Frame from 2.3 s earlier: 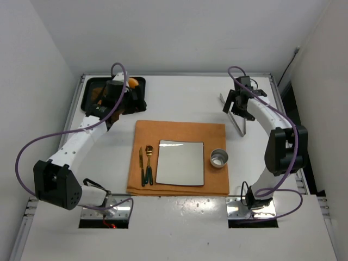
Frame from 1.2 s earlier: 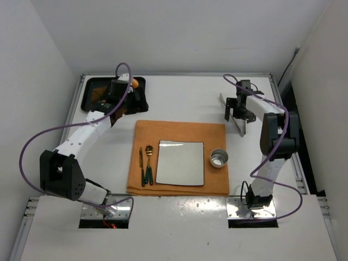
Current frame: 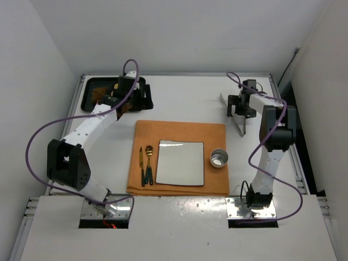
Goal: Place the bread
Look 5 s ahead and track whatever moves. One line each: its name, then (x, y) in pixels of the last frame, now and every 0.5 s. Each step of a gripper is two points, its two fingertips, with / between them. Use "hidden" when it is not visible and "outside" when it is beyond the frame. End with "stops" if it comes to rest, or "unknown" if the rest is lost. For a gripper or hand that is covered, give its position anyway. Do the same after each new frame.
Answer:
metal tongs: (238, 113) (237, 111) (237, 111) (237, 110) (236, 107) (219, 90) (172, 85) (147, 84) (143, 86) (145, 90) (146, 92)
robot's left gripper: (134, 106)/(152, 104) (135, 106)/(152, 104) (134, 106)/(152, 104) (134, 106)/(151, 104) (132, 104)/(150, 102) (120, 91)/(140, 87) (101, 95)/(119, 86) (96, 94)/(114, 84) (97, 95)/(115, 85) stops
robot's right gripper: (230, 116)/(246, 118) (229, 114)/(245, 115) (230, 116)/(247, 118) (231, 117)/(245, 118) (234, 116)/(242, 117) (221, 92)/(229, 93) (165, 79)/(174, 77) (146, 90)/(154, 86) (145, 89)/(153, 85) (145, 94)/(152, 90) (146, 98)/(153, 94)

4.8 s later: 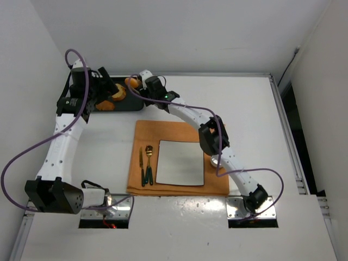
metal tongs: (146, 92) (146, 92) (146, 93) (147, 94) (148, 94) (169, 104) (193, 120) (204, 154) (200, 161) (203, 164) (208, 163)
oval orange bread roll: (132, 83) (132, 83) (131, 83) (131, 83) (132, 84) (153, 90) (176, 101) (183, 138) (179, 148) (181, 151) (186, 151)
robot's left gripper: (97, 97)/(115, 87) (98, 98)/(115, 88) (99, 98)/(116, 89) (99, 99)/(116, 89) (99, 100)/(116, 90) (98, 99)/(115, 90) (100, 98)/(117, 88) (103, 101)/(119, 91) (104, 101)/(120, 91) stops
robot's right gripper: (146, 98)/(153, 94) (148, 96)/(154, 93) (147, 96)/(154, 92) (149, 100)/(153, 97) (150, 100)/(153, 98) (154, 88)/(158, 86) (198, 124)/(202, 123) (205, 160)/(208, 159) (202, 167)/(206, 166) (205, 169)/(209, 167) (208, 167)/(213, 166)

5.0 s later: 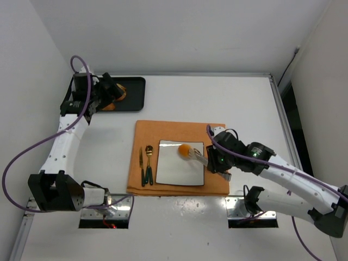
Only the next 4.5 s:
metal tongs: (208, 163) (210, 162) (212, 160) hidden hidden (246, 97) (248, 98) (246, 104) stops
robot's right gripper: (208, 168)/(213, 166) (209, 166)/(215, 164) (211, 160)/(218, 158) (201, 125)/(210, 123) (231, 94)/(239, 95) (247, 101)/(254, 102) (247, 103)/(255, 105) (241, 108)/(255, 111) (250, 84)/(267, 92) (246, 116)/(264, 125)

